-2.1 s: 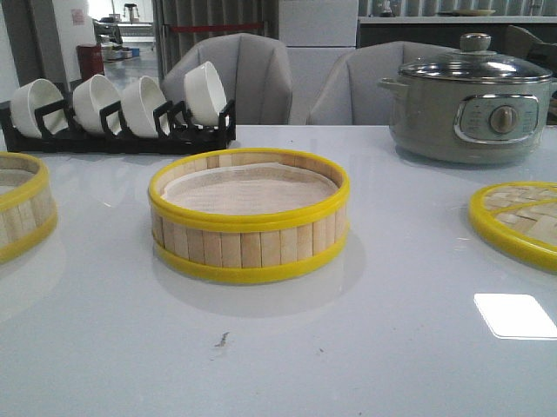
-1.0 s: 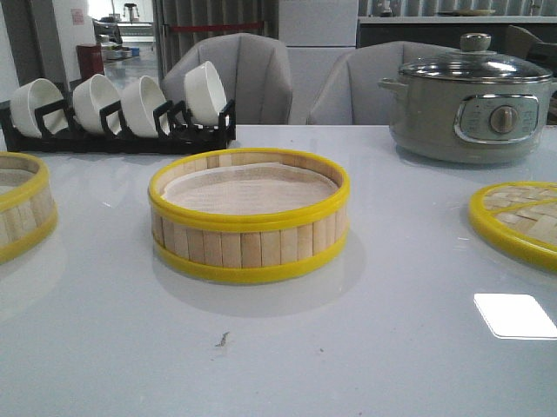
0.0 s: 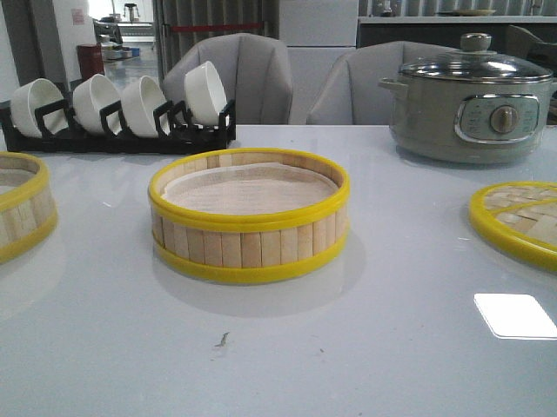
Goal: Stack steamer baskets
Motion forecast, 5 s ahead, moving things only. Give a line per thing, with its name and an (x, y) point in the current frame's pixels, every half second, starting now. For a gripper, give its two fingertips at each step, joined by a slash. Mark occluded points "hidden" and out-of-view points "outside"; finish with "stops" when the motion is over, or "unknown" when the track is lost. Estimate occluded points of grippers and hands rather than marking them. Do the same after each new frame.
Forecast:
yellow-rimmed bamboo steamer basket: (21, 205) (21, 205) (21, 205) (19, 204) (47, 133) (168, 119) (233, 142) (241, 157) (246, 157) (248, 149) (246, 150)
left gripper: outside outside (7, 184)/(57, 193) (20, 194)/(47, 200) (92, 125)/(106, 129) (245, 113)/(259, 117) (318, 144)/(332, 148) (326, 167)/(342, 171) (330, 168)/(346, 172) (330, 158)/(345, 162) (327, 159)/(342, 163)

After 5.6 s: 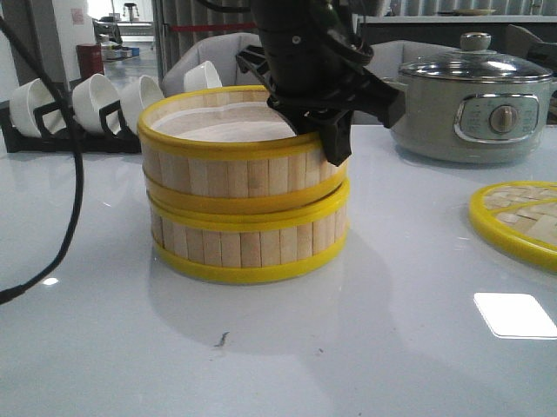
yellow-rimmed bamboo steamer basket: (243, 150) (245, 151) (246, 156) (247, 163) stops
left gripper: (324, 161)/(338, 165) (326, 162)/(340, 166) (325, 161)/(344, 167) (317, 139)/(346, 148) (308, 79)/(335, 87) (301, 36)/(326, 43) outside outside outside outside outside

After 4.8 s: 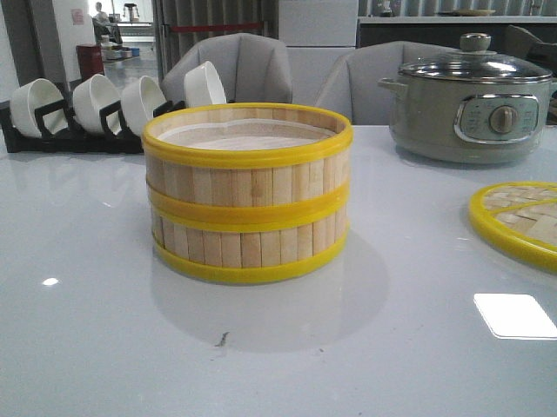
woven yellow-rimmed steamer lid: (524, 222) (524, 222) (524, 222) (524, 222) (524, 222) (524, 222) (524, 222) (524, 222) (517, 210) (455, 91) (280, 57)
right gripper: outside outside outside outside outside (555, 167)/(555, 167) (555, 182)/(555, 182) (555, 196)/(555, 196) (549, 183)/(555, 183) (450, 57)/(473, 55) (276, 18)/(301, 16)

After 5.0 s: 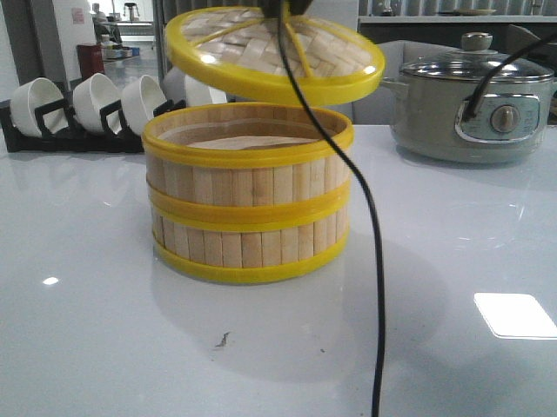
woven yellow-rimmed steamer lid: (275, 56) (255, 99) (248, 117) (247, 120) stops
right gripper: (272, 17)/(296, 15) (248, 63)/(273, 59) (240, 82)/(264, 79) (238, 85)/(262, 82) (235, 89)/(261, 85) (227, 58)/(262, 55) outside outside outside outside outside

